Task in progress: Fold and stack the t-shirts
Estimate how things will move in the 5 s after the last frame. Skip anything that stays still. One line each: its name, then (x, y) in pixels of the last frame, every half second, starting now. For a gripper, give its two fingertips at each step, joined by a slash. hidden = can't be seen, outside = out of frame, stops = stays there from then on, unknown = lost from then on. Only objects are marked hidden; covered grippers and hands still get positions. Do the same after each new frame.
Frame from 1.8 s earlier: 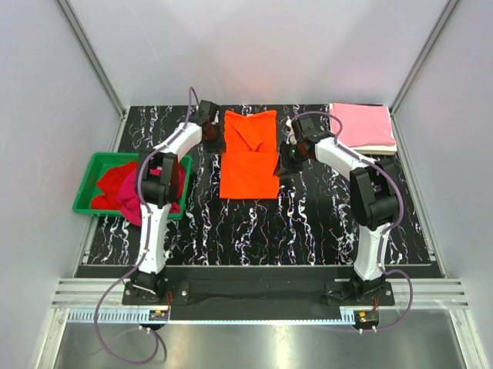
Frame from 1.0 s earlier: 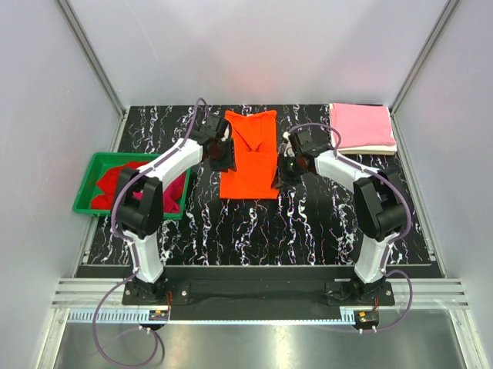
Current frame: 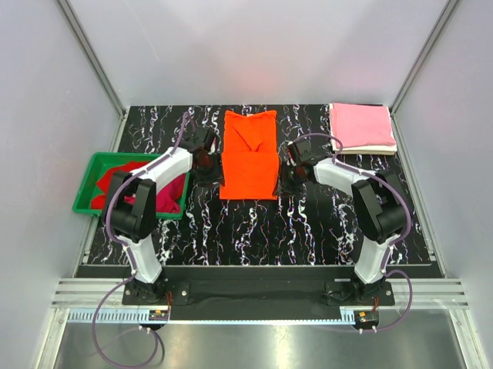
orange t-shirt: (250, 155) (250, 155) (255, 169) (259, 190) stops
robot's left gripper: (214, 187)/(224, 185) (219, 194)/(223, 193) (227, 208)/(227, 208) (220, 238)/(226, 238) (218, 201)/(229, 200) (212, 183)/(223, 183) (208, 179)/(219, 178) (208, 179)/(219, 178) (208, 180)/(220, 179) (218, 221)/(231, 220) (222, 240)/(232, 238)
robot's right gripper: (274, 195)/(281, 196) (276, 197)/(277, 197) (284, 209)/(284, 209) (290, 242)/(293, 243) (281, 197)/(281, 197) (263, 175)/(263, 175) (265, 182)/(265, 182) (258, 170)/(258, 170) (256, 177)/(256, 177) (266, 177)/(275, 178) (288, 233)/(297, 236)

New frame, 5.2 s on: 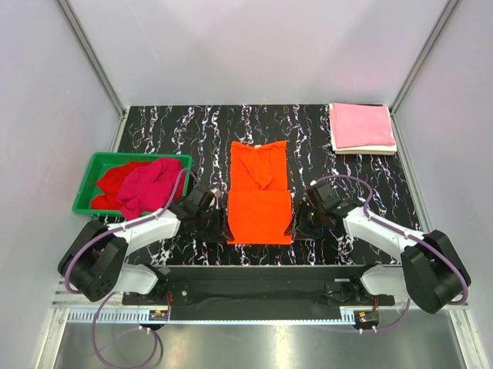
orange t-shirt: (260, 194) (260, 194) (260, 194) (260, 192) (262, 189) (261, 179) (259, 165) (258, 161) stops
robot's left gripper: (224, 240)/(233, 239) (226, 242)/(233, 240) (228, 245)/(231, 244) (228, 243)/(228, 243) (232, 228)/(232, 228) (230, 185)/(230, 185) (233, 141)/(233, 141) (227, 129)/(234, 126) (232, 138)/(238, 137) (243, 135)/(249, 134) (245, 129)/(253, 127)
robot's right gripper: (286, 234)/(294, 237) (287, 243)/(293, 245) (287, 243)/(290, 244) (291, 242)/(291, 242) (294, 226)/(294, 226) (289, 184)/(289, 184) (285, 144)/(285, 144) (281, 131)/(287, 134) (290, 149)/(292, 150) (283, 140)/(283, 140) (287, 131)/(289, 133)

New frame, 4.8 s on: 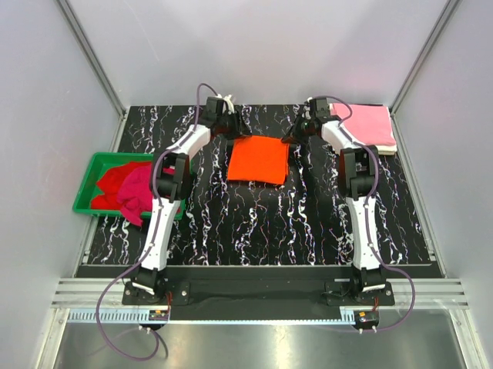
robot's left gripper: (244, 136)/(251, 134) (242, 126)/(251, 123) (242, 134)/(251, 132) (243, 145)/(251, 142) (241, 137)/(249, 134) (235, 134)/(244, 132) (242, 143)/(247, 142) (243, 131)/(248, 129) (239, 133)/(247, 131) (237, 120)/(245, 118) (249, 146)/(259, 148)
robot's right gripper: (283, 141)/(284, 141) (291, 128)/(293, 130) (280, 166)/(281, 166) (281, 170)/(283, 171) (263, 171)/(264, 171) (270, 159)/(274, 162) (283, 143)/(286, 145) (284, 150)/(287, 152) (285, 149)/(294, 152) (282, 141)/(294, 143) (282, 141)/(292, 142)

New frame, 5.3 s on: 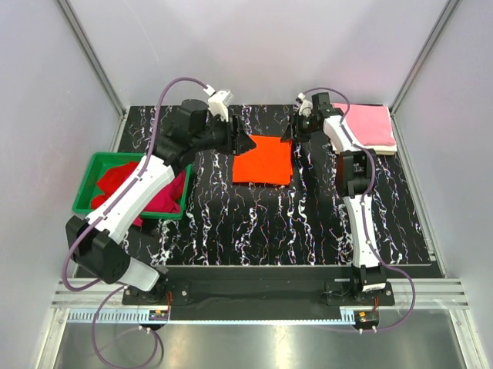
orange t-shirt: (263, 160) (266, 159) (284, 154) (309, 148) (340, 130) (351, 120) (354, 120) stops
robot's left gripper: (244, 142)/(255, 144) (244, 146)/(255, 148) (245, 147)/(256, 149) (246, 148)/(257, 150) (247, 148)/(259, 151) (248, 149)/(259, 151) (251, 155)/(262, 157) (252, 160)/(263, 162) (252, 161)/(264, 163) (252, 157)/(264, 160) (252, 156)/(264, 158)
robot's right gripper: (281, 142)/(288, 143) (288, 144)/(288, 144) (304, 129)/(304, 129) (325, 122)/(325, 122) (351, 103)/(351, 103) (371, 89)/(371, 89) (373, 91)/(373, 91) (379, 93)/(379, 93) (374, 92)/(387, 88) (381, 111)/(381, 111) (381, 137)/(381, 137)

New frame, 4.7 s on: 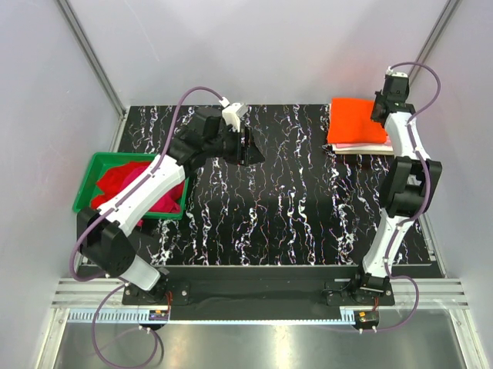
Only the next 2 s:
robot's left gripper: (252, 156)/(265, 159) (251, 155)/(264, 158) (246, 150)/(259, 153) (221, 131)/(245, 138) (214, 129)/(239, 138)
robot's right gripper: (379, 118)/(379, 118) (386, 140)/(386, 140) (382, 140)/(387, 143) (340, 143)/(361, 154) (349, 143)/(371, 155)

